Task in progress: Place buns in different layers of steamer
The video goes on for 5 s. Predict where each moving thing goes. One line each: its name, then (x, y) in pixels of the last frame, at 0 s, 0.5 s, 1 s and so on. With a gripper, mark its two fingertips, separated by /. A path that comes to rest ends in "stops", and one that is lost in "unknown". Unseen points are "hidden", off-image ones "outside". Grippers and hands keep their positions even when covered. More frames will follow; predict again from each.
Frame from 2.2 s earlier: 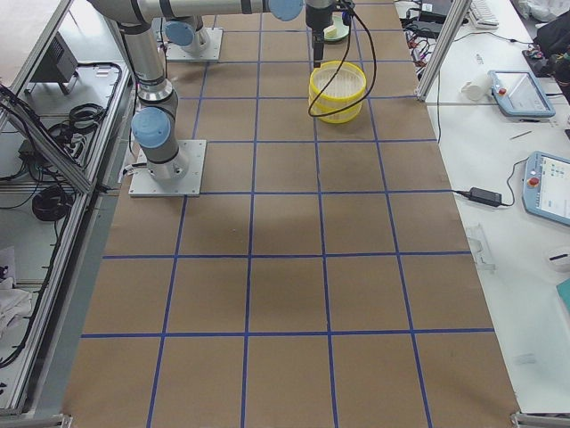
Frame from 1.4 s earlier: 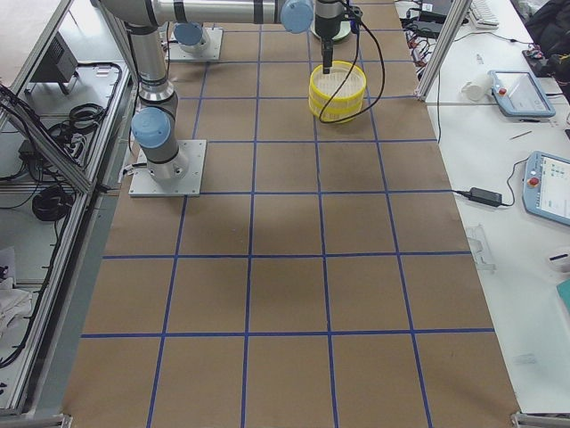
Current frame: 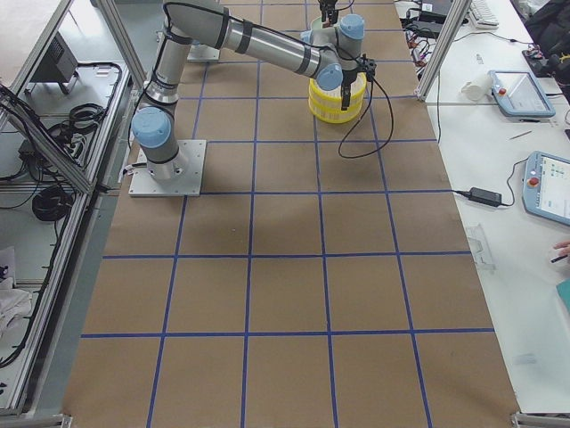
yellow steamer layer: (338, 86) (340, 83) (343, 81) (342, 83) (339, 91) (338, 99) stops
robot's left gripper: (323, 25)/(330, 32) (324, 29)/(331, 37) (326, 33)/(331, 38) (330, 33)/(331, 34) (337, 23)/(338, 23) (347, 33)/(348, 34) (345, 61)/(345, 62) (342, 85)/(342, 86) (341, 85)/(341, 88) (341, 80)/(342, 84) (344, 71)/(344, 77)
robot's right gripper: (343, 94)/(343, 110) (343, 100)/(343, 107) (345, 101)/(345, 103) (346, 97)/(346, 98) (346, 116)/(346, 118) stops

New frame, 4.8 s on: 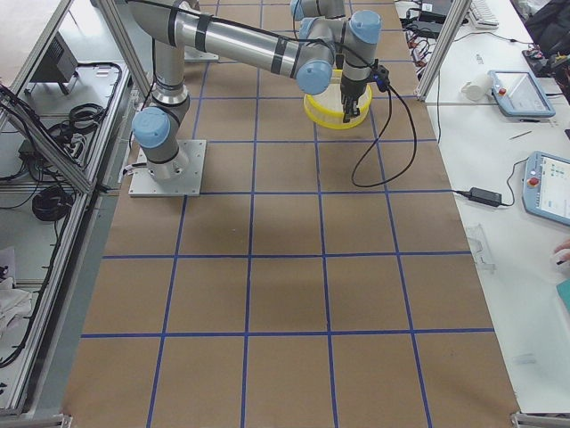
yellow steamer layer: (338, 99) (338, 98) (341, 91) (345, 82) (347, 77) (344, 79) (343, 82) stops
robot's left gripper: (342, 78)/(343, 82) (345, 49)/(344, 59) (339, 13)/(342, 22) outside/(335, 6) (323, 13)/(331, 19) (323, 17)/(330, 24) (325, 20)/(333, 26) (327, 26)/(331, 30) (332, 23)/(334, 24) (342, 15)/(343, 16) (345, 15)/(346, 16)
robot's right gripper: (346, 120)/(346, 122) (346, 119)/(347, 121) (348, 113)/(348, 115) (349, 98)/(349, 100) (349, 92)/(349, 93) (345, 95)/(345, 97) (343, 98)/(344, 100) stops

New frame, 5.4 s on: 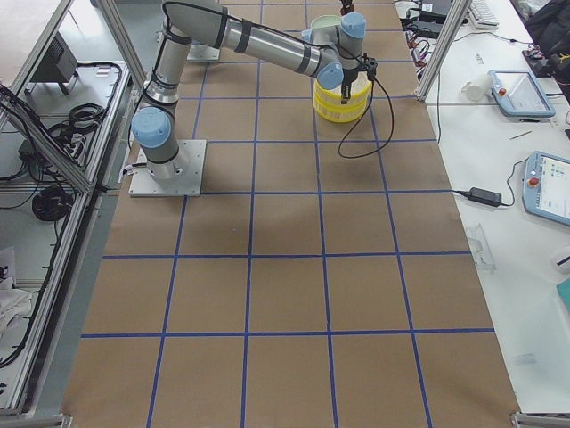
robot's left gripper: (345, 14)/(346, 15) (345, 14)/(346, 15) (345, 15)/(346, 16) (345, 15)/(346, 16) (353, 14)/(353, 15) (354, 36)/(354, 37) (347, 65)/(347, 66) (345, 71)/(346, 75) (343, 66)/(344, 72) (335, 52)/(338, 62) (328, 16)/(334, 24)
robot's right gripper: (344, 102)/(344, 103) (344, 102)/(344, 104) (343, 102)/(344, 104) (344, 96)/(345, 107) (347, 85)/(347, 98) (331, 71)/(332, 85) (323, 66)/(323, 80) stops

